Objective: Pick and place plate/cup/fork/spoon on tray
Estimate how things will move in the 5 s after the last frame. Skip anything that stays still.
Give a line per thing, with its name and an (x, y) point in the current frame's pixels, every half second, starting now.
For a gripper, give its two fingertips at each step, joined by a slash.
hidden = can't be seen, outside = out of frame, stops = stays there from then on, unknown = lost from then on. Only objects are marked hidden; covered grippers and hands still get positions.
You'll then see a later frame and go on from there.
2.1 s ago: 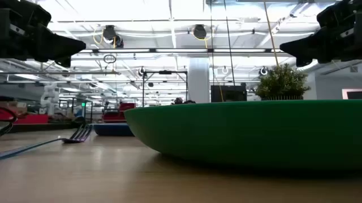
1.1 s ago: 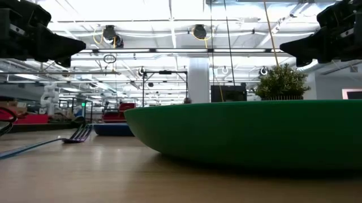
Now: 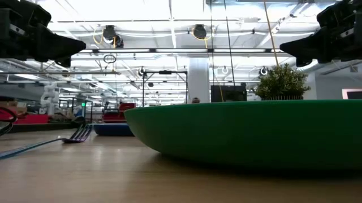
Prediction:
robot's left gripper: (85, 47)/(83, 46) (85, 47)/(83, 46) (85, 47)/(83, 46) (85, 43)/(83, 42) (87, 43)/(85, 41) (91, 35)/(90, 34) outside outside outside outside outside
robot's right gripper: (282, 50)/(282, 50) (282, 50)/(282, 50) (282, 50)/(282, 50) (282, 50)/(282, 50) (282, 50)/(282, 50) (282, 50)/(282, 50) (282, 50)/(282, 50) (281, 46)/(281, 46) (287, 15)/(287, 15) outside outside

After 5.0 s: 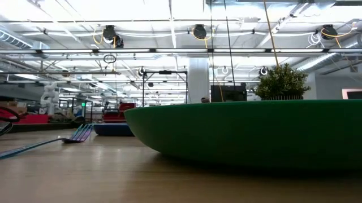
robot's left gripper: outside outside outside outside outside outside outside outside outside outside (166, 11)/(169, 4)

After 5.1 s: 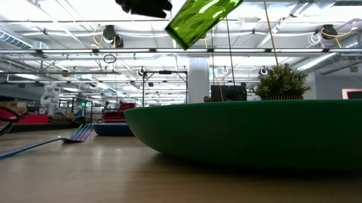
green translucent cup: (205, 12) (194, 18) (193, 21) (190, 22) (185, 22) (182, 19) (176, 13) (170, 6) (166, 3) (167, 1) (181, 1)
robot's left gripper: (167, 17)/(171, 10) (172, 35)/(177, 30) (173, 41)/(180, 35) (170, 46)/(176, 41) (168, 48)/(175, 44) (172, 47)/(178, 41) (175, 44)/(180, 39) (171, 28)/(174, 19) (166, 26)/(168, 18) (175, 7)/outside outside
robot's right gripper: outside outside outside outside outside outside outside outside outside outside outside/(212, 2)

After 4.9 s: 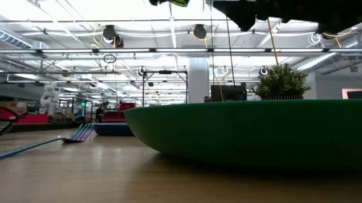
green translucent cup: (179, 1) (188, 2) (200, 2) (211, 5) (212, 7) (215, 8) (218, 8) (224, 24) (226, 31) (230, 30) (234, 28)
robot's left gripper: outside outside outside (225, 7)/outside (225, 11)/outside (222, 15)/(232, 1) (201, 13)/outside outside outside outside outside
robot's right gripper: outside/(214, 4) outside/(213, 1) outside outside outside/(197, 0) outside outside/(202, 1) (210, 27)/(208, 42) (225, 19)/(212, 45) (236, 15)/(218, 46) (236, 15)/(218, 45)

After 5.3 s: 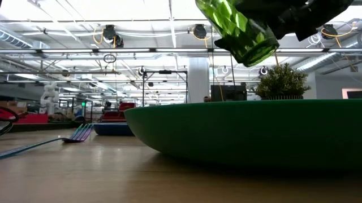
green translucent cup: (236, 27) (229, 21) (223, 15) (196, 12) (174, 20) (160, 40) (139, 69) (137, 95) (139, 101) (140, 102) (141, 103)
robot's left gripper: outside outside outside outside outside (154, 27)/(154, 27) (140, 54)/(140, 54) (142, 85)/(142, 85) (145, 87)/(145, 87) stops
robot's right gripper: (235, 9)/(217, 41) (231, 1)/(212, 38) (241, 16)/(219, 49) (243, 51)/(226, 71) (234, 72)/(225, 74) (237, 76)/(228, 75) (234, 73)/(226, 73) stops

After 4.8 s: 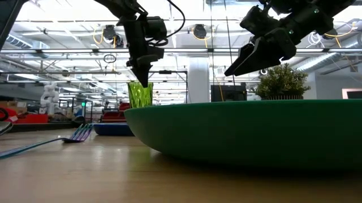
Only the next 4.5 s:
dark green plate: (257, 135) (257, 135) (257, 135) (257, 135) (257, 135) (257, 135) (257, 135) (261, 135) (269, 123) (262, 74)
robot's left gripper: (145, 88)/(145, 88) (145, 85)/(148, 86) (148, 46)/(152, 46) (163, 4)/outside outside (166, 2)/outside outside outside outside outside
robot's right gripper: (234, 73)/(227, 73) (234, 73)/(227, 73) (235, 74)/(228, 74) (244, 80)/(234, 81) (273, 74)/(251, 82) outside/(287, 29) outside/(314, 57) outside outside outside

